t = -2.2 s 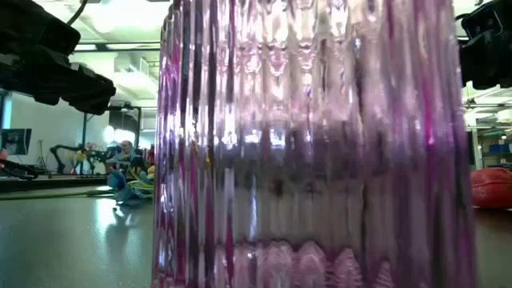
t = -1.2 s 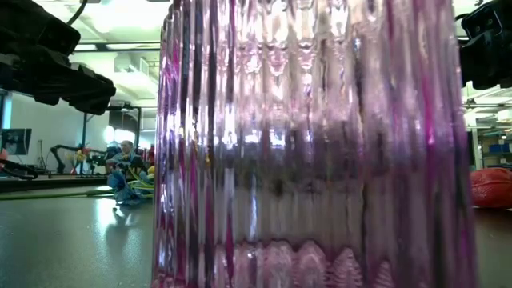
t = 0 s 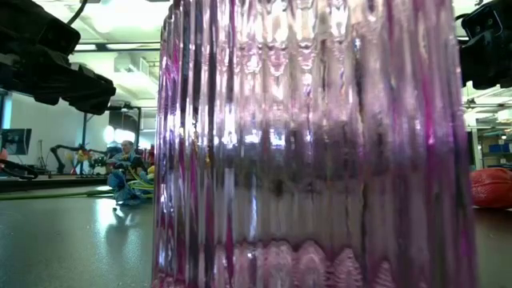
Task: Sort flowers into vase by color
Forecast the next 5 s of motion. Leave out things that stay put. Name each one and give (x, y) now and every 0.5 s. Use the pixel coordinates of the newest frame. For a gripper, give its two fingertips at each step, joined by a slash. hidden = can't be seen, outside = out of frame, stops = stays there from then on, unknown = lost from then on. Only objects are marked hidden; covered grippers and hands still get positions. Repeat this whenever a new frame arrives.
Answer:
right gripper: (416, 72)/(420, 68) (414, 68)/(418, 64) (402, 68)/(410, 66) (390, 68)/(402, 68) (381, 70)/(397, 70) (377, 88)/(399, 88) (372, 112)/(400, 112) (360, 137)/(392, 137) (333, 160)/(365, 160) (328, 177)/(357, 177) (330, 186)/(347, 186)

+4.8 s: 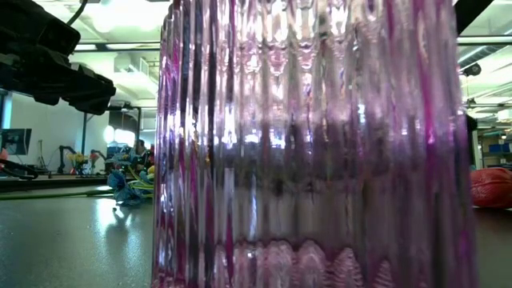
purple ribbed glass vase: (312, 140) (312, 140) (312, 140) (312, 140) (312, 140) (312, 140) (312, 140) (312, 140) (312, 140) (306, 142) (277, 153)
left gripper: (114, 88)/(112, 83) (123, 88)/(122, 84) (108, 25)/(104, 24) (118, 0)/(113, 0) outside outside outside outside outside outside outside
right gripper: (328, 184)/(352, 184) (332, 188)/(340, 188) (332, 179)/(340, 179) (334, 135)/(342, 135) outside outside outside outside outside outside outside

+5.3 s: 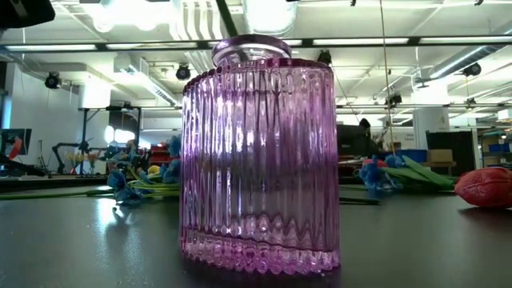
blue flower with green stem: (229, 22) (236, 48) (242, 68) stops
blue flower with green stem: (268, 182) (268, 182) (268, 182) (268, 182) (268, 182) hidden hidden hidden hidden (205, 19) (224, 23)
left gripper: outside outside (67, 37)/(59, 17) (85, 36)/(79, 25) (102, 3)/(97, 2) (113, 20)/(111, 14) (123, 37)/(125, 26) (116, 48)/(116, 37) (110, 60)/(107, 49) (102, 70)/(98, 57) (93, 80)/(88, 60)
right gripper: outside outside outside (282, 82)/(304, 89) (269, 126)/(291, 134) (272, 137)/(286, 142) (276, 148)/(282, 150) outside outside outside outside

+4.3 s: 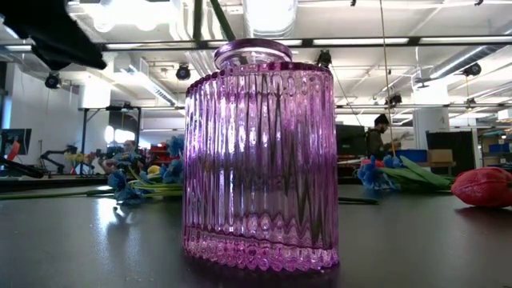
blue flower with green stem: (198, 18) (217, 22) (236, 26) (249, 39) (251, 59) (252, 66) (252, 66) (252, 66) (252, 66) (251, 66) (247, 66)
left gripper: (106, 66)/(102, 56) (97, 76)/(92, 59) (88, 86)/(83, 62) (80, 95)/(75, 65) (79, 96)/(75, 69) (86, 89)/(82, 78) (67, 107)/(72, 80) (58, 111)/(73, 81) (55, 110)/(70, 79) (54, 105)/(66, 75) (63, 100)/(66, 72)
right gripper: outside outside outside outside outside outside outside outside (429, 127)/(439, 124) (297, 133)/(321, 131) (268, 164)/(300, 164)

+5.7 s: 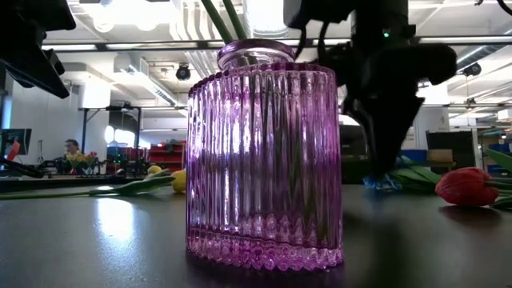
purple ribbed glass vase: (264, 160) (264, 160) (258, 160) (258, 160) (258, 160) (258, 160) (258, 161) (283, 159) (298, 158) stops
blue flower with green stem: (243, 68) (243, 68) (238, 68) (238, 68) (238, 68) (238, 68) (239, 68) (261, 68) (274, 68) stops
blue flower with green stem: (254, 66) (254, 66) (249, 66) (249, 66) (249, 66) (249, 66) (250, 66) (269, 66) (281, 66) stops
blue flower with green stem: (340, 172) (344, 189) (342, 190) hidden hidden (222, 8) (254, 24) (273, 33) (286, 44) (288, 52) (288, 52)
left gripper: (68, 96)/(64, 71) (68, 96)/(64, 71) (68, 97)/(64, 71) (74, 90)/(71, 72) (81, 83)/(78, 72) (81, 86)/(78, 74) (81, 86)/(78, 75) (80, 88)/(77, 77) (79, 90)/(73, 74) (77, 93)/(68, 66) (76, 99)/(69, 68)
right gripper: (374, 176)/(384, 174) (341, 193)/(349, 193) (330, 197)/(338, 197) outside outside outside outside outside outside outside outside

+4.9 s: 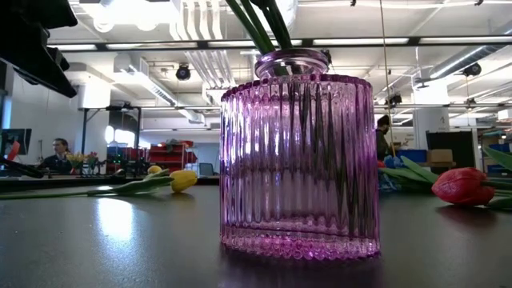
blue flower with green stem: (402, 176) (402, 176) (402, 176) (399, 169) (380, 126) (365, 85) (371, 50) (376, 22) hidden hidden hidden
red tulip: (412, 172) (412, 172) (412, 173) (408, 169) (386, 143) (368, 122) hidden hidden hidden (300, 188) (300, 188)
left gripper: (75, 96)/(69, 66) (77, 113)/(71, 81) (77, 126)/(75, 98) (100, 95)/(96, 88) (106, 80)/(103, 74) (111, 65)/(109, 59) (117, 47)/(114, 42) (121, 34)/(118, 29) outside outside outside
right gripper: outside (403, 61)/(418, 67) (440, 156)/(450, 156) (443, 178)/(455, 178) (410, 138)/(420, 138) (382, 97)/(390, 97) (372, 51)/(379, 52) (365, 15)/(370, 15) outside outside outside

